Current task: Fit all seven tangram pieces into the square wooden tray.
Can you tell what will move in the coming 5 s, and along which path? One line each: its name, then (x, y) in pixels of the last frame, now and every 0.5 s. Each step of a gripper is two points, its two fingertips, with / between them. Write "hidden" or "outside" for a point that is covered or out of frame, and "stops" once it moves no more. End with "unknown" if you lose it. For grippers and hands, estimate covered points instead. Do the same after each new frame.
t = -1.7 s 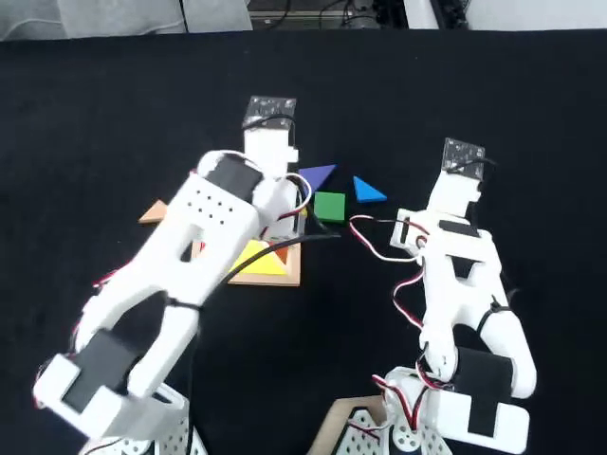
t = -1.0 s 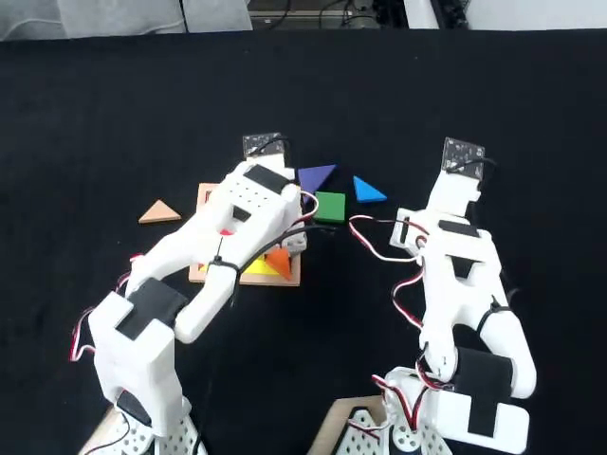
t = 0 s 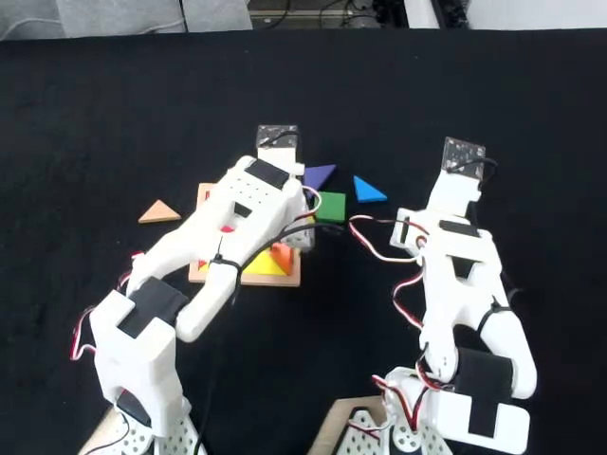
left gripper: (270, 242)/(296, 241) (271, 239)/(298, 238) (279, 238)/(307, 238) (289, 239)/(318, 241) (275, 234)/(303, 235) (253, 219)/(280, 219) (268, 228)/(293, 230) (272, 205)/(294, 208) (237, 199)/(244, 200) (267, 233)/(273, 234) (264, 212)/(270, 212)

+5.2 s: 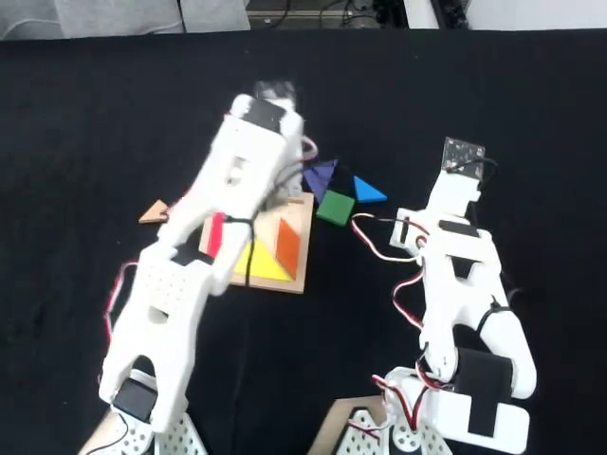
left gripper: (263, 203)/(269, 204) (272, 204)/(279, 205) (277, 218)/(284, 219) (256, 182)/(263, 183) (138, 181)/(145, 181) (112, 235)/(118, 233) (109, 253)/(115, 251) (109, 257)/(115, 254) (115, 239)/(128, 240) (127, 209)/(147, 224) (144, 204)/(156, 230)
right gripper: (429, 246)/(435, 248) (429, 246)/(435, 248) (429, 246)/(435, 248) (429, 246)/(435, 248) (420, 246)/(427, 247) (394, 242)/(401, 243) (357, 234)/(364, 232) (332, 224)/(339, 222) (341, 228)/(348, 226) (363, 240)/(370, 239) (368, 238)/(375, 237)

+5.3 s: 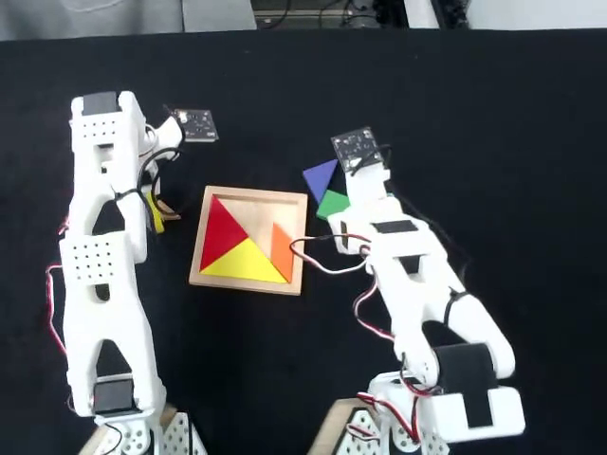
small tan triangle: (159, 213) (160, 213) (162, 209) (164, 208) (176, 190) (209, 200) (254, 236) (267, 243) stops
left gripper: (154, 202)/(161, 231) (155, 201)/(161, 226) (158, 200)/(163, 223) (160, 199)/(167, 220) (167, 183)/(178, 198) (199, 192)/(214, 202) (246, 227)/(261, 228) (259, 235)/(275, 233) (262, 235)/(278, 233) (259, 235)/(275, 233) (256, 234)/(273, 233)
right gripper: (368, 238)/(375, 237) (365, 234)/(372, 232) (365, 234)/(372, 232) (365, 234)/(372, 232) (365, 234)/(372, 232) (374, 231)/(381, 230) (389, 227)/(395, 226) stops

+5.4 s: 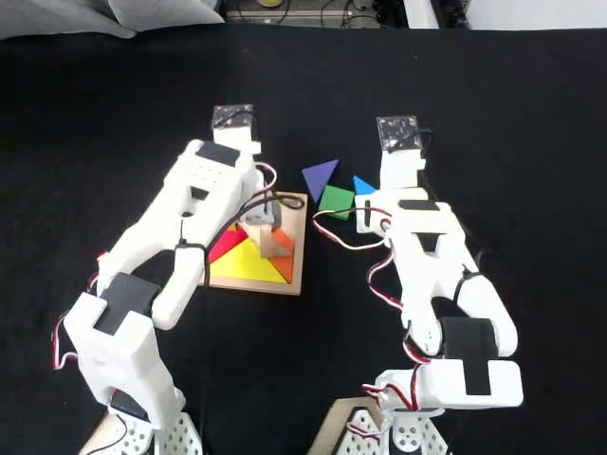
left gripper: (254, 234)/(270, 233) (264, 243)/(284, 242) (274, 251)/(298, 251) (263, 243)/(287, 244) (266, 231)/(290, 231) (276, 230)/(301, 231) (271, 237)/(296, 238) (266, 218)/(293, 218) (265, 224)/(291, 225) (269, 215)/(301, 217) (150, 187)/(197, 173)

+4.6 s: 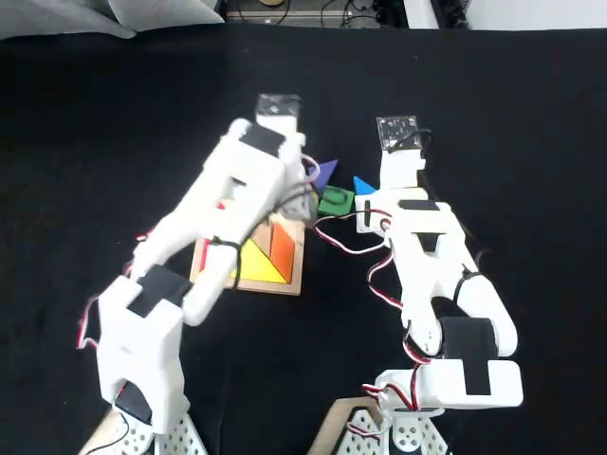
green square: (337, 202) (337, 202) hidden (337, 202) (337, 202) (332, 201) (311, 194) (291, 187) (270, 197) (254, 215) (256, 221)
left gripper: (270, 212)/(303, 214) (120, 180)/(171, 163) (100, 272)/(138, 246) (109, 289)/(144, 266) stops
right gripper: (392, 226)/(398, 226) (392, 221)/(398, 221) (344, 214)/(354, 207) (334, 211)/(351, 191) (332, 213)/(346, 187) (326, 213)/(340, 187) (303, 205)/(321, 182) (281, 197)/(303, 177) (260, 206)/(283, 187) (243, 223)/(267, 204) (243, 229)/(268, 211)

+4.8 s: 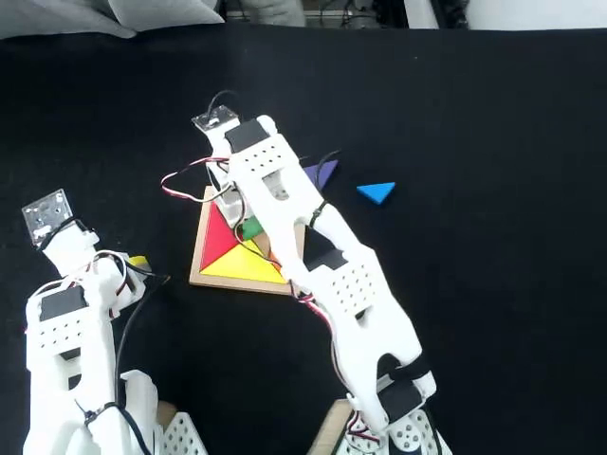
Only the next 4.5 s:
purple triangle: (319, 178) (319, 178) (319, 178) (319, 178) (319, 178) (319, 178) (319, 178) (319, 178) (321, 188) (323, 191)
right gripper: (245, 229)/(268, 212) (242, 228)/(268, 208) (239, 224)/(265, 203) (247, 216)/(273, 196) (259, 207)/(284, 188) (276, 199)/(300, 181) (301, 191)/(325, 173) (326, 184)/(350, 166) (330, 194)/(352, 173) (338, 180)/(360, 158)

